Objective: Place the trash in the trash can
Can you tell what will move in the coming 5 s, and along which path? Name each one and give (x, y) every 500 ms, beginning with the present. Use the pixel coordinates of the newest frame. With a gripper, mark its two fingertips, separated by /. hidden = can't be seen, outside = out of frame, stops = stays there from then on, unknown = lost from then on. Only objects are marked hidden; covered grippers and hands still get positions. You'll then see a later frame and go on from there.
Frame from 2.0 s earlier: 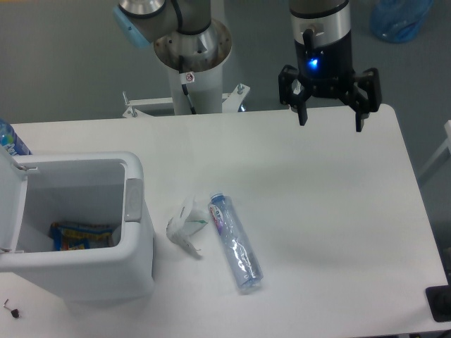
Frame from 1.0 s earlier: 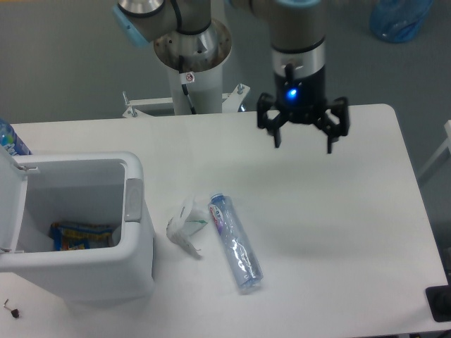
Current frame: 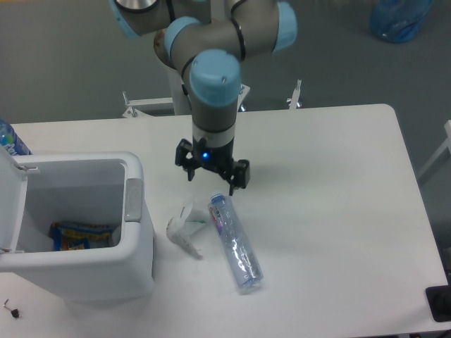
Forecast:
crumpled white plastic wrapper: (186, 227) (186, 227) (186, 227) (188, 229) (191, 235) (208, 248) (248, 256) (230, 221) (121, 193) (78, 194) (93, 231)
gripper: (230, 191)/(192, 178) (218, 203)/(182, 189) (211, 208)/(186, 200) (198, 205)/(198, 205) (199, 205)/(199, 205) (206, 218)/(206, 218) (253, 214)/(253, 214) (230, 165)/(230, 165) (119, 136)/(119, 136) (79, 140)/(79, 140) (109, 157)/(53, 133)

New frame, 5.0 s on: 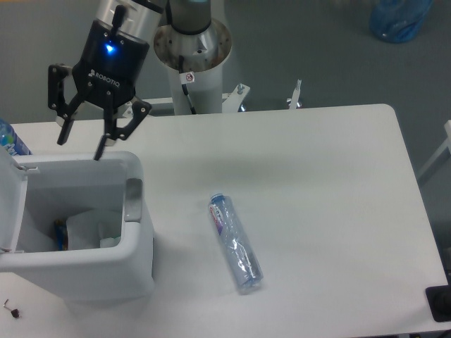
clear plastic bottle: (235, 243) (235, 243) (235, 243) (235, 243) (235, 243) (235, 243) (235, 243) (235, 243) (235, 241) (237, 239) (244, 239)
gripper: (109, 157)/(53, 133) (231, 189)/(179, 187) (298, 222)/(254, 231) (288, 250)/(247, 258) (277, 265)/(238, 274) (270, 271)/(232, 279) (269, 272)/(231, 280) (270, 272)/(233, 280) (265, 274)/(238, 280) (264, 274)/(239, 279) (272, 275)/(247, 280)

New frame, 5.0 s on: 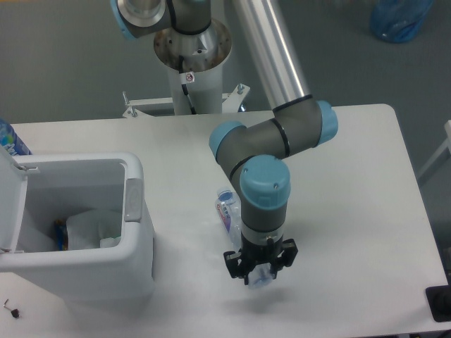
clear plastic bottle: (244, 239) (273, 229) (247, 204) (205, 181) (136, 166) (93, 169) (84, 188) (75, 206) (66, 216) (58, 222) (74, 239)
gripper: (272, 275)/(247, 280) (309, 264)/(279, 272) (315, 230)/(275, 237) (239, 209)/(195, 211) (151, 190)/(105, 187) (105, 190)/(59, 184) (104, 210)/(57, 204) (95, 237)/(50, 229) (79, 249)/(37, 240) (65, 254)/(23, 244) (76, 252)/(13, 236)

